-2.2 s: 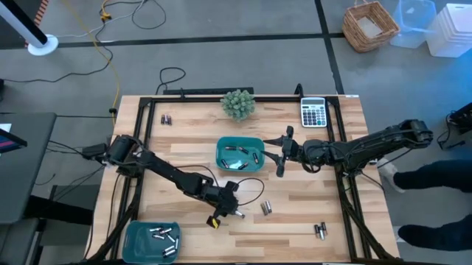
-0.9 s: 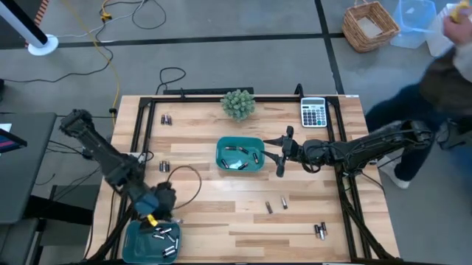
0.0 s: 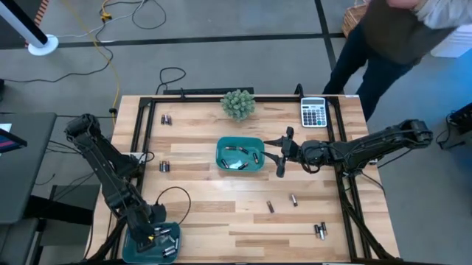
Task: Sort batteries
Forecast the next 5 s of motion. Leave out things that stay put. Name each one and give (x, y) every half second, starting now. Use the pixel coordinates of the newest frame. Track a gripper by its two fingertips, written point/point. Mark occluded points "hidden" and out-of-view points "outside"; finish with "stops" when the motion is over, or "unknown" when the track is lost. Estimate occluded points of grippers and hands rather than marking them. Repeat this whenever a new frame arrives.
silver battery: (294, 200) (299, 199) (305, 197) (309, 196) (313, 195) stops
robot's left gripper: (147, 234)/(148, 242) (172, 206)/(173, 213) (201, 174)/(203, 181) (215, 161)/(216, 169) (213, 146)/(214, 153) (211, 143)/(212, 150) (209, 135)/(211, 141) (208, 129)/(209, 135) (208, 130)/(209, 137) (209, 133)/(209, 140) (209, 134)/(210, 141)
robot's right gripper: (261, 152)/(264, 142) (261, 152)/(264, 143) (262, 154)/(264, 144) (262, 158)/(265, 148) (264, 160)/(267, 150) (265, 160)/(268, 150) (266, 162)/(269, 152) (251, 159)/(255, 149) (249, 157)/(253, 148) (267, 166)/(271, 157) (269, 186)/(274, 178)

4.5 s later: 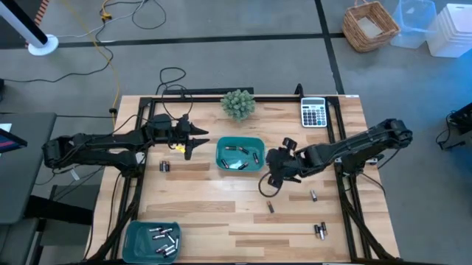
robot's right gripper: (267, 166)/(271, 157) (269, 186)/(274, 178) (266, 206)/(272, 198) (267, 208)/(273, 201) (269, 205)/(272, 203) (268, 206)/(269, 205) (266, 207)/(267, 206) (257, 205)/(257, 204) (251, 182)/(252, 181) (244, 155)/(244, 154) (242, 155)/(244, 148)

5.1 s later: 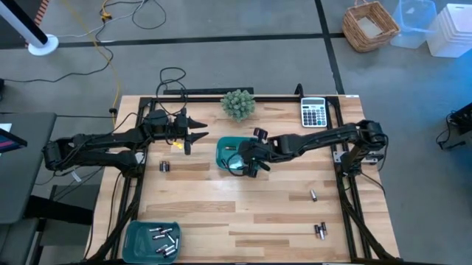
robot's left gripper: (208, 126)/(209, 133) (208, 126)/(209, 133) (208, 127)/(209, 133) (208, 127)/(209, 133) (208, 127)/(209, 134) (208, 128)/(209, 135) (207, 132)/(208, 139) (208, 132)/(208, 139) (208, 132)/(208, 139) (205, 139)/(205, 146) (205, 140)/(205, 146)
robot's right gripper: (242, 156)/(244, 147) (252, 151)/(257, 142) (276, 164)/(281, 156) (283, 172)/(289, 165) (298, 181)/(304, 174) (311, 189)/(318, 183) (310, 191)/(317, 185) (314, 198)/(322, 192) (312, 200)/(320, 195) (312, 199)/(319, 194) (311, 196)/(318, 191)

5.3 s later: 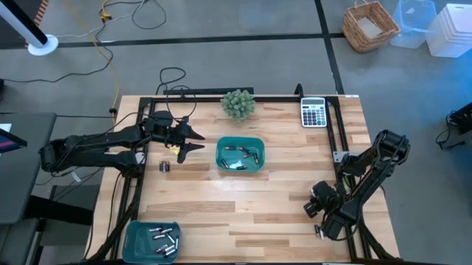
silver battery: (313, 195) hidden hidden hidden hidden hidden hidden (239, 170) stops
robot's left gripper: (205, 139)/(205, 146) (205, 138)/(205, 145) (206, 137)/(205, 144) (208, 140)/(208, 148) (213, 152)/(211, 160) (226, 163)/(223, 171) (236, 168)/(233, 177) (238, 169)/(235, 178) (242, 169)/(239, 177) stops
robot's right gripper: (311, 195)/(318, 191) (312, 194)/(314, 193) (311, 194)/(312, 193) (309, 196)/(310, 195) (301, 195)/(301, 194) (275, 188)/(275, 187) (245, 176)/(246, 174) (241, 174)/(241, 173) stops

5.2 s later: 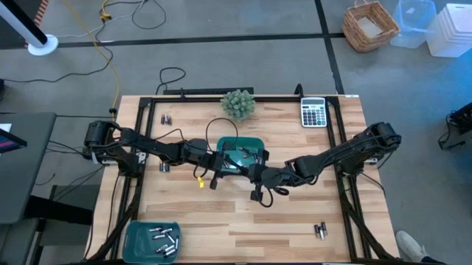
silver battery: (238, 169) (240, 172) (239, 171) (218, 186) (198, 202) (179, 216) (168, 226) (164, 231) (166, 232) stops
robot's left gripper: (242, 170)/(241, 175) (242, 173)/(239, 181) (243, 169)/(240, 177) (239, 165)/(237, 172) (207, 160)/(205, 168) (180, 151)/(178, 159) (161, 147)/(158, 155) (161, 148)/(157, 156) (161, 146)/(158, 154) stops
robot's right gripper: (241, 172)/(241, 171) (242, 174)/(243, 172) (242, 173)/(242, 172) (240, 175)/(241, 173) (213, 193)/(214, 191) (175, 221)/(175, 220) (165, 231)/(165, 229) (167, 235)/(168, 233) (168, 234)/(169, 229) (165, 235)/(166, 223) (169, 221)/(170, 210)

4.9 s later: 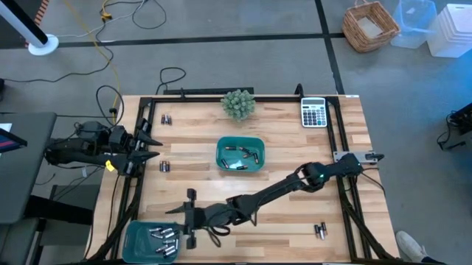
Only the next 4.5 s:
robot's left gripper: (163, 145)/(160, 153) (173, 146)/(171, 153) (190, 134)/(191, 140) (187, 122)/(191, 127) (173, 114)/(178, 116) (168, 112)/(173, 114) (167, 117)/(173, 118) (167, 122)/(172, 123) stops
robot's right gripper: (165, 223)/(166, 212) (204, 198)/(206, 187) (252, 180)/(255, 170) (263, 175)/(267, 166) (267, 167)/(271, 159) stops

